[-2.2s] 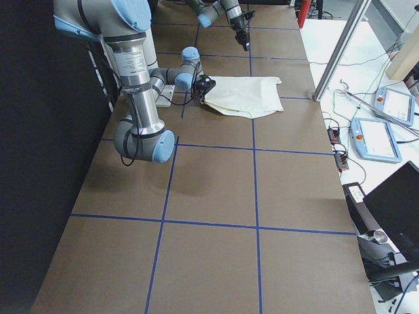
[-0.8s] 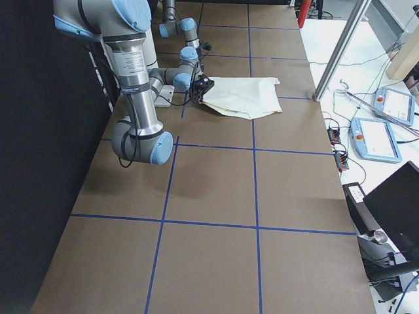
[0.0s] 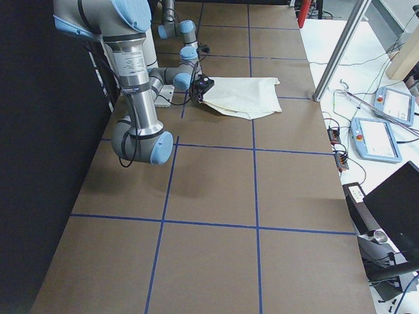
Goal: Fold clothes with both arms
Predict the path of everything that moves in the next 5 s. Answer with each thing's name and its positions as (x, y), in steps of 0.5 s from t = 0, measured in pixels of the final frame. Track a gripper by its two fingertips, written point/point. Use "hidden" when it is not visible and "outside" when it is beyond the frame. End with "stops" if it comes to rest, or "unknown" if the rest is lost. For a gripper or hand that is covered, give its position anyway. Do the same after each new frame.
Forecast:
cream shirt: (242, 96) (236, 96) (233, 97) (231, 97) (235, 99) (239, 99) (243, 99) stops
robot's left gripper: (199, 79)/(200, 80) (197, 75)/(197, 75) (192, 61)/(192, 61) (218, 66)/(218, 66) (239, 68)/(239, 68) (247, 73)/(247, 73) (255, 74)/(256, 74) (259, 73)/(261, 73) (261, 69)/(262, 70) (261, 58)/(262, 58) (263, 52)/(264, 52)
robot's right gripper: (202, 100)/(202, 101) (199, 99)/(198, 100) (188, 89)/(187, 89) (210, 93)/(209, 93) (232, 101)/(231, 102) (246, 108)/(245, 108) (253, 106)/(252, 107) (255, 106)/(255, 107) (265, 98)/(258, 104) (259, 87)/(250, 96) (241, 99)/(241, 99)

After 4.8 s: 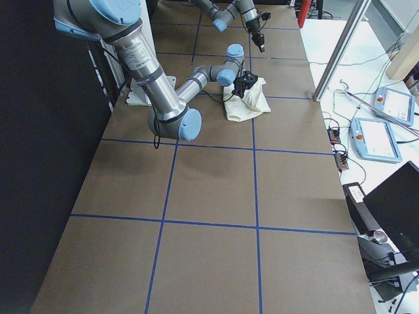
robot's left gripper: (263, 52)/(263, 52) (263, 51)/(263, 51) (262, 50)/(263, 50) (261, 52)/(261, 52) (254, 53)/(254, 53) (238, 71)/(238, 71) (229, 81)/(229, 81) (228, 81)/(228, 81) (227, 76)/(227, 76) (230, 56)/(230, 56) (235, 28)/(235, 28)
robot's right gripper: (243, 96)/(241, 98) (249, 102)/(249, 102) (272, 112)/(272, 112) (282, 111)/(282, 111) (279, 129)/(279, 129) (268, 143)/(268, 143) (267, 144)/(267, 144) (267, 144)/(267, 144) (266, 142)/(266, 142) (250, 149)/(250, 149) (238, 174)/(238, 174)

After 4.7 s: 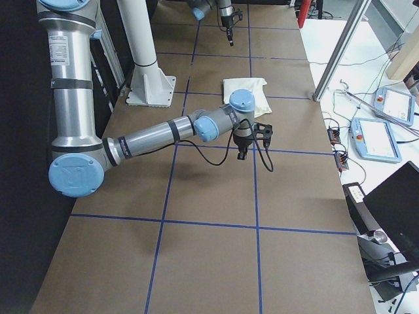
robot's left gripper: (232, 45)/(232, 45) (236, 17)/(236, 18) outside/(236, 2) outside outside outside outside outside stops
robot's right gripper: (244, 158)/(244, 158) (235, 182)/(235, 182) (234, 189)/(233, 201) (240, 191)/(239, 212) (244, 191)/(243, 212) (238, 188)/(236, 209) (233, 188)/(231, 209) stops

